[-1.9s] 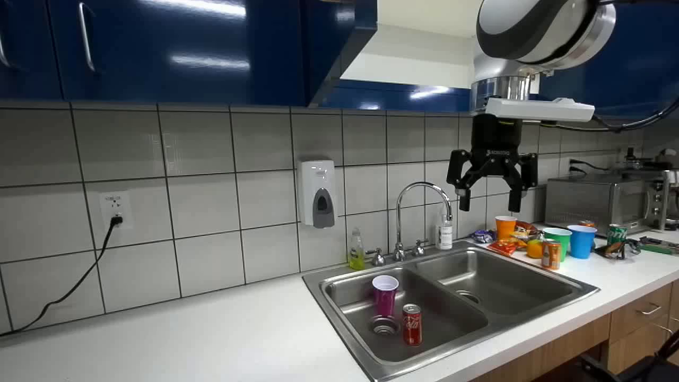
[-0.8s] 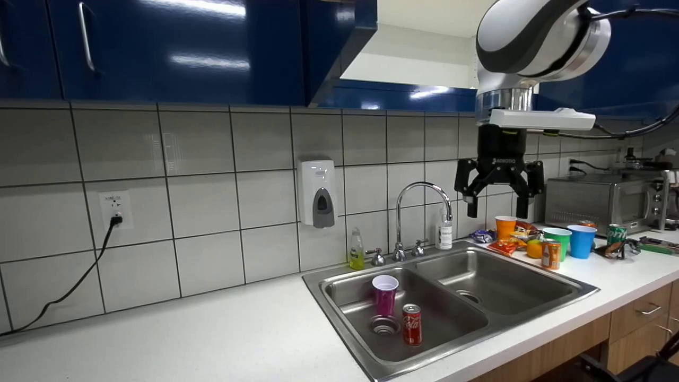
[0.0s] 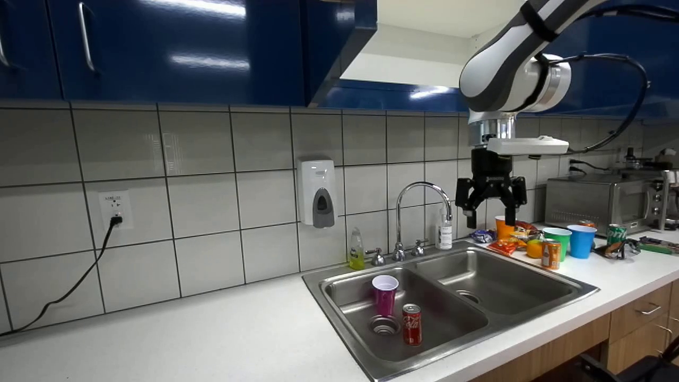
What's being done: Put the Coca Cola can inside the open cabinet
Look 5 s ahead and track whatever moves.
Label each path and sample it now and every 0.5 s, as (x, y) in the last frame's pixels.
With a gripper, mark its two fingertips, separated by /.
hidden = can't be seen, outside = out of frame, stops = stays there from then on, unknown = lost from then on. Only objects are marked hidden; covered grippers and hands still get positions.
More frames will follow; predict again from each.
gripper: (508, 226)/(474, 229) (492, 232)/(461, 237) (482, 246)/(452, 251) (477, 264)/(449, 271) (472, 280)/(445, 288) (467, 298)/(441, 307) (461, 305)/(435, 315) (456, 310)/(431, 321) (453, 316)/(428, 327) (446, 318)/(422, 328) (443, 321)/(419, 331)

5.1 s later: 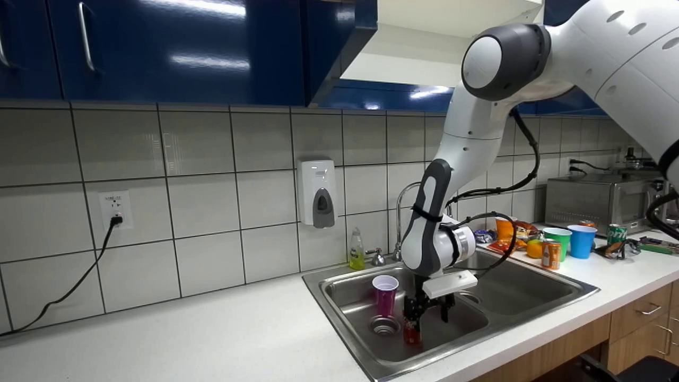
gripper: (443, 321)/(419, 331) (442, 321)/(417, 331) (441, 320)/(416, 330) (438, 320)/(414, 329) (437, 320)/(412, 329) (435, 320)/(411, 329) (433, 319)/(408, 328) (431, 318)/(406, 327) stops

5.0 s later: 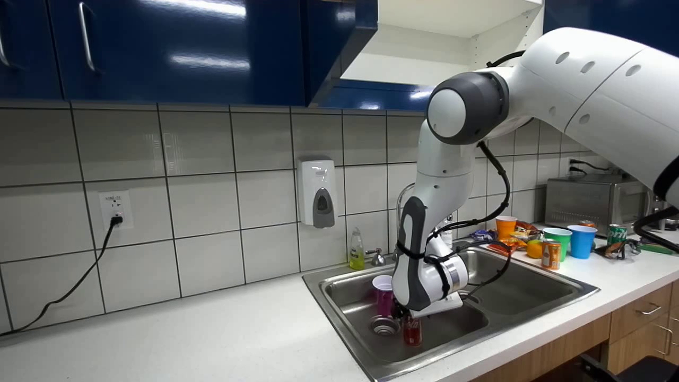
red Coca Cola can: (412, 325) (412, 325) (412, 325) (413, 325) (413, 326) (414, 325) (415, 317) (416, 313) (418, 309) (420, 304) (422, 299)
gripper: (427, 316)/(402, 324) (426, 315)/(401, 324) (424, 317)/(403, 324) (421, 318)/(404, 324) (422, 318)/(405, 324) (423, 317)/(406, 323) (425, 311)/(407, 316) (426, 308)/(408, 313) (428, 304)/(411, 310) (430, 296)/(413, 303) (428, 292)/(412, 298)

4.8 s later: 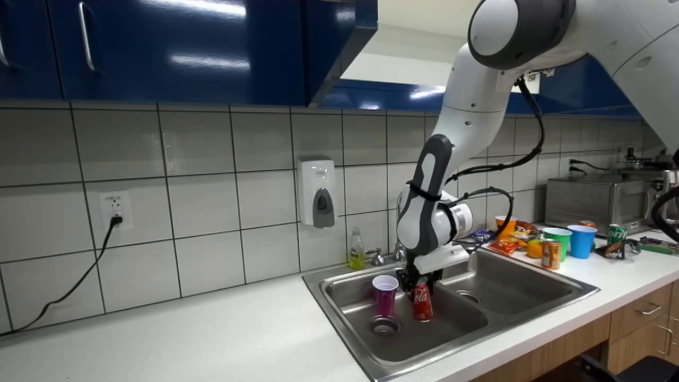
red Coca Cola can: (421, 301) (422, 295) (423, 288) (424, 280) (426, 272) (429, 263) (431, 254) (433, 245) (438, 233) (445, 221) (448, 202)
gripper: (429, 293)/(413, 300) (428, 286)/(412, 293) (430, 279)/(414, 285) (433, 273)/(416, 279) (437, 266)/(419, 272) (438, 256)/(420, 261) (440, 245)/(422, 251) (442, 236)/(424, 241) (448, 228)/(429, 233) (455, 214)/(435, 219) (461, 195)/(440, 200)

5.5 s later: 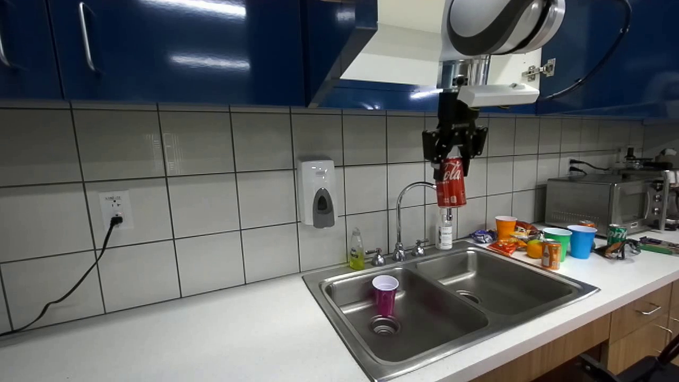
red Coca Cola can: (449, 183) (446, 159) (444, 135) (442, 115) (440, 96) (439, 80) (438, 65) (440, 55) (439, 47) (436, 42) (433, 36)
gripper: (461, 175)/(439, 180) (457, 153)/(435, 156) (457, 129)/(434, 132) (454, 108)/(431, 110) (453, 91)/(429, 93) (452, 74)/(428, 75) (452, 60)/(427, 60) (454, 50)/(429, 49) (455, 43)/(430, 43) (453, 34)/(428, 33) (449, 31)/(424, 30)

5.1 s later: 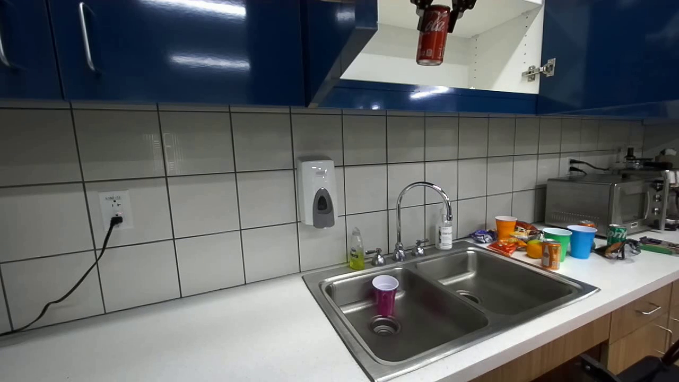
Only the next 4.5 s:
red Coca Cola can: (433, 35) (423, 38) (414, 39) (407, 39) (402, 41) (397, 42) (392, 44) (389, 43) (388, 51) (388, 57)
gripper: (447, 32)/(422, 31) (436, 35)/(412, 34) (427, 36)/(404, 35) (420, 36)/(398, 35) (414, 38)/(393, 36) (409, 40)/(388, 39) (404, 42)/(384, 42) (402, 40)/(381, 39) (400, 49)/(380, 48) (400, 56)/(380, 55)

